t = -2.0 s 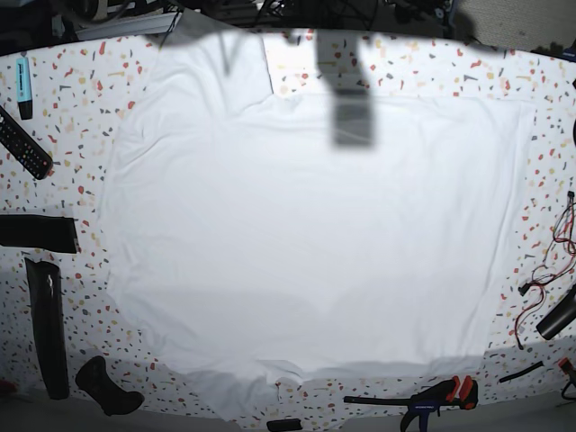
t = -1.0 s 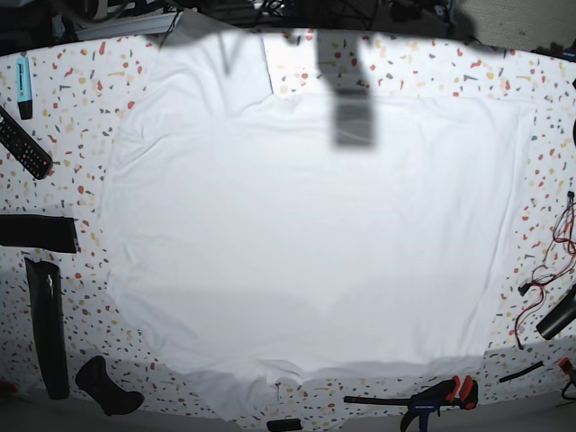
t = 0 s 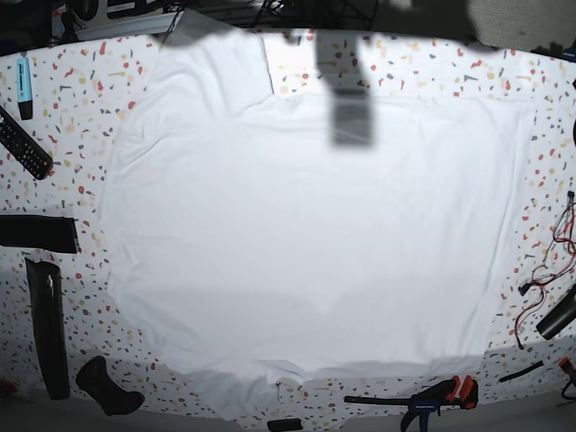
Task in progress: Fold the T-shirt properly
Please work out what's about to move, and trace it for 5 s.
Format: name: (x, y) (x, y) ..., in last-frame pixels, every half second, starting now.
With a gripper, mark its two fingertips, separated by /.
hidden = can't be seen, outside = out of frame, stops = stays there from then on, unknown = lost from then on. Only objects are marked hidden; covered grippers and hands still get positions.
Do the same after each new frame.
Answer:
robot's left gripper: outside (449, 13)/(429, 3) (458, 97)/(442, 82) (521, 132)/(504, 100) (526, 121)/(513, 92) (514, 128)/(503, 102) (505, 118)/(504, 117) stops
robot's right gripper: outside outside outside/(168, 21) (146, 32)/(129, 51) (145, 33)/(127, 52) (144, 33)/(127, 52) (197, 17)/(183, 38) outside/(209, 29) (209, 10)/(200, 39) (205, 24)/(204, 27) (213, 47)/(212, 49)

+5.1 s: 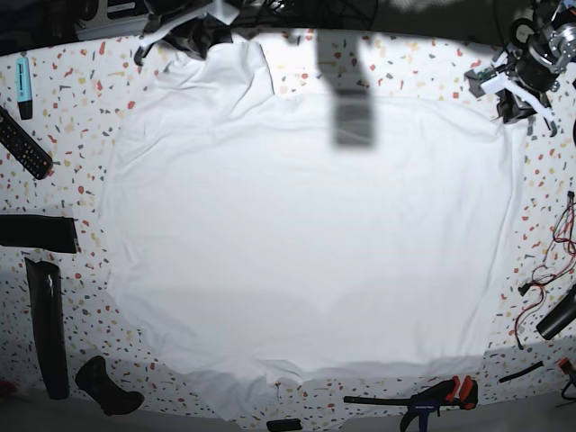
white T-shirt: (301, 229) (303, 239) (301, 250) (299, 264) (296, 267) (296, 267) (296, 272) (297, 277) stops
robot's left gripper: (503, 120)/(502, 119) (514, 150)/(513, 149) (499, 186)/(498, 185) (499, 218)/(498, 217) (508, 211)/(507, 210) (507, 212)/(506, 212) (501, 243)/(499, 242) (499, 241)/(497, 240) (505, 233)/(504, 233) stops
robot's right gripper: (214, 55)/(213, 56) (212, 121)/(211, 122) (223, 192)/(221, 194) (180, 228)/(178, 230) (173, 222)/(172, 223) (179, 225)/(177, 225) (180, 273)/(178, 274) (216, 298)/(214, 299) (196, 300)/(195, 300) (178, 300)/(177, 300) (187, 310)/(164, 320)

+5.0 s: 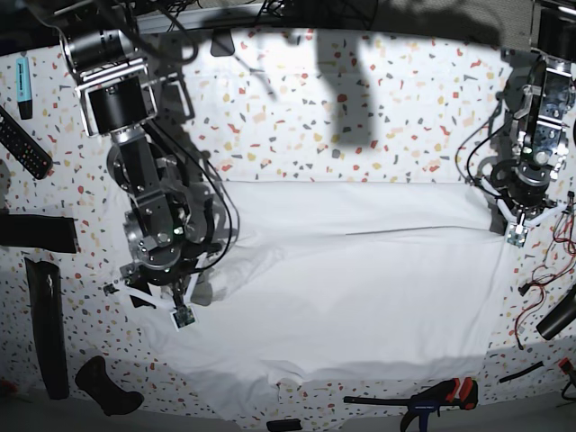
robot's left gripper: (508, 233)/(506, 232) (508, 233)/(506, 232) (520, 245)/(504, 238) (521, 269)/(504, 263) (506, 236)/(491, 227) (511, 264)/(495, 256) (529, 275)/(513, 269) (486, 262)/(468, 255) (446, 231)/(429, 226) (455, 264)/(438, 260) (455, 267)/(438, 263)
robot's right gripper: (187, 310)/(164, 320) (202, 321)/(177, 329) (202, 319)/(177, 328) (201, 317)/(176, 325) (200, 316)/(176, 324) stops

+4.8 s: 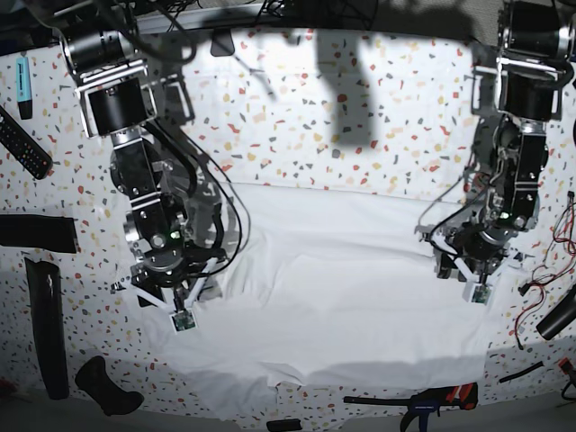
white T-shirt: (297, 287) (297, 287) (297, 287) (297, 287) (297, 287) (297, 276) (298, 258) (294, 214) (295, 186) (296, 170) (296, 163)
robot's left gripper: (452, 275)/(435, 270) (459, 304)/(442, 300) (474, 274)/(458, 270) (472, 259)/(456, 255) (474, 248)/(458, 244) (468, 227)/(453, 223) (460, 186)/(445, 180) (458, 132)/(442, 124) (469, 107)/(453, 98) (469, 84)/(453, 74) (474, 90)/(457, 81)
robot's right gripper: (199, 312)/(175, 321) (199, 310)/(174, 318) (213, 281)/(187, 290) (228, 266)/(203, 274) (237, 260)/(214, 268) (237, 242)/(214, 251) (221, 201)/(199, 211) (215, 130)/(192, 143) (219, 95)/(196, 110) (216, 85)/(193, 101) (211, 91)/(188, 107)

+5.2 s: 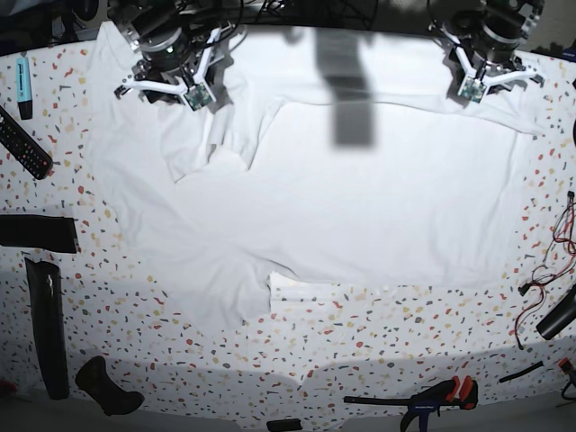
robot's left gripper: (473, 92)/(456, 83) (481, 127)/(463, 117) (473, 252)/(444, 234) (477, 316)/(454, 307) (496, 274)/(478, 277) (506, 268)/(488, 274) (482, 272)/(464, 276) (472, 274)/(459, 276) (466, 283)/(464, 283) stops
robot's right gripper: (212, 95)/(188, 111) (208, 136)/(183, 153) (186, 184)/(160, 199) (193, 173)/(167, 187) (193, 172)/(167, 187) (192, 170)/(166, 185) (192, 170)/(166, 185) (192, 170)/(166, 184) (196, 246)/(173, 258) (144, 286)/(125, 290) (158, 271)/(135, 274)

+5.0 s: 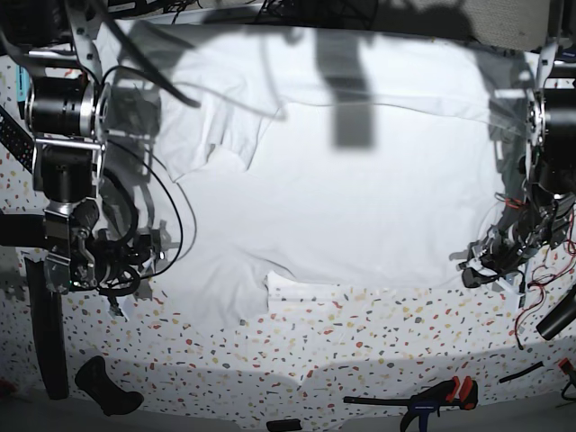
white T-shirt: (295, 161) (295, 162) (293, 167) (290, 189) (293, 185) (298, 174) (304, 164) (301, 161) (299, 138) stops
robot's left gripper: (467, 283)/(462, 283) (467, 283)/(462, 283) (466, 288)/(463, 288) (459, 301)/(456, 301) (482, 286)/(479, 286) (477, 283)/(474, 282) (499, 259)/(497, 258) (503, 259)/(500, 258) (494, 207)/(492, 205) (490, 174)/(485, 172) (498, 190)/(484, 182)
robot's right gripper: (158, 271)/(135, 274) (153, 251)/(148, 252) (154, 273)/(153, 273) (158, 327)/(156, 327) (137, 335)/(136, 335) (121, 273)/(120, 273) (98, 259)/(96, 260) (92, 275)/(91, 275) (105, 207)/(104, 208) (114, 187)/(97, 198) (119, 261)/(96, 274)

